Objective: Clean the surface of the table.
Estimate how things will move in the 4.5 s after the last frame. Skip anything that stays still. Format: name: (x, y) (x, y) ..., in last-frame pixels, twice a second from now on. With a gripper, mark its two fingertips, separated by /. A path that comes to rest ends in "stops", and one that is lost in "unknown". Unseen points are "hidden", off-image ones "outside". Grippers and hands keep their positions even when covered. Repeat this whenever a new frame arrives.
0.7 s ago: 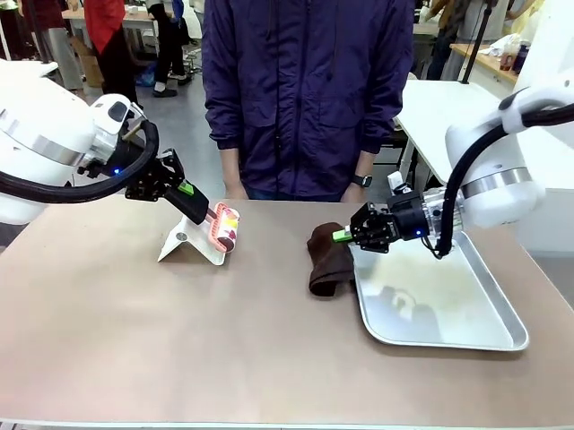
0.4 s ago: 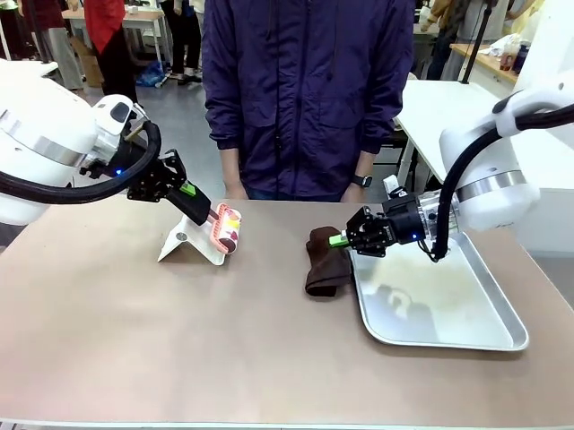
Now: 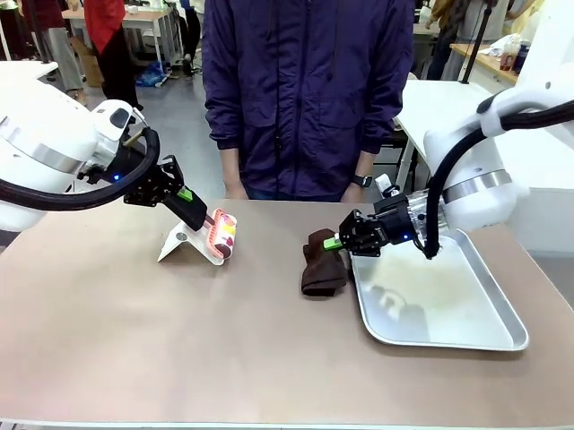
pink lint roller with black handle: (203, 221) (198, 225) (198, 227) (205, 228) (219, 234) (239, 242) (261, 250) stops
robot's left gripper: (190, 199)/(183, 204) (181, 202)/(173, 207) (186, 205)/(179, 209) (195, 203)/(182, 211) (194, 201)/(174, 212) (188, 187)/(156, 206) (186, 182)/(154, 201) (167, 160)/(141, 187) (100, 152)/(112, 195) (76, 193)/(94, 237)
robot's right gripper: (326, 250)/(324, 247) (317, 256)/(315, 253) (316, 258)/(314, 255) (323, 253)/(321, 250) (324, 258)/(317, 248) (331, 265)/(316, 243) (336, 263)/(319, 237) (373, 256)/(365, 227) (430, 250)/(441, 212) (438, 244)/(450, 206)

